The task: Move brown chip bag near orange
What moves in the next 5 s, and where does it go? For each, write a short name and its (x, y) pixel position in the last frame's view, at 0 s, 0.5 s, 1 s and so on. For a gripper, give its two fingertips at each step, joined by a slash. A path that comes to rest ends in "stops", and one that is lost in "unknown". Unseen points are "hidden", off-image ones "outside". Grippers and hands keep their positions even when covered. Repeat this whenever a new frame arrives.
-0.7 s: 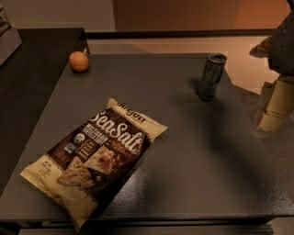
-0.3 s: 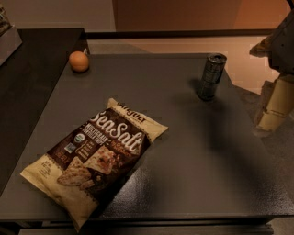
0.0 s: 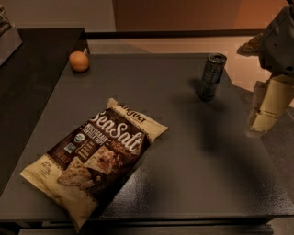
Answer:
robot gripper: (252, 134)/(238, 52) (230, 137)/(204, 52) (208, 139)/(171, 58) (188, 141)/(144, 68) (174, 142)/(128, 78) (165, 144)/(118, 86) (158, 150)/(110, 95) (152, 156)/(103, 103) (148, 159)/(99, 109) (141, 156)/(102, 117) (135, 150)/(109, 123)

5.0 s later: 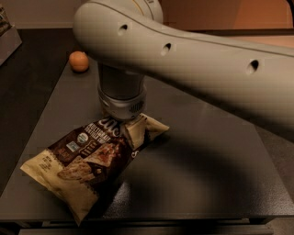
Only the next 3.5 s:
brown chip bag: (94, 155) (101, 130) (103, 107) (104, 89) (107, 82) (109, 77) (108, 73) (111, 75)
robot gripper: (135, 150)/(109, 123) (133, 122)/(115, 102) (132, 100)/(119, 83) (131, 83)/(119, 68) (131, 76)/(119, 63) (131, 71)/(120, 59) (130, 67)/(120, 56) (137, 75)/(111, 46)

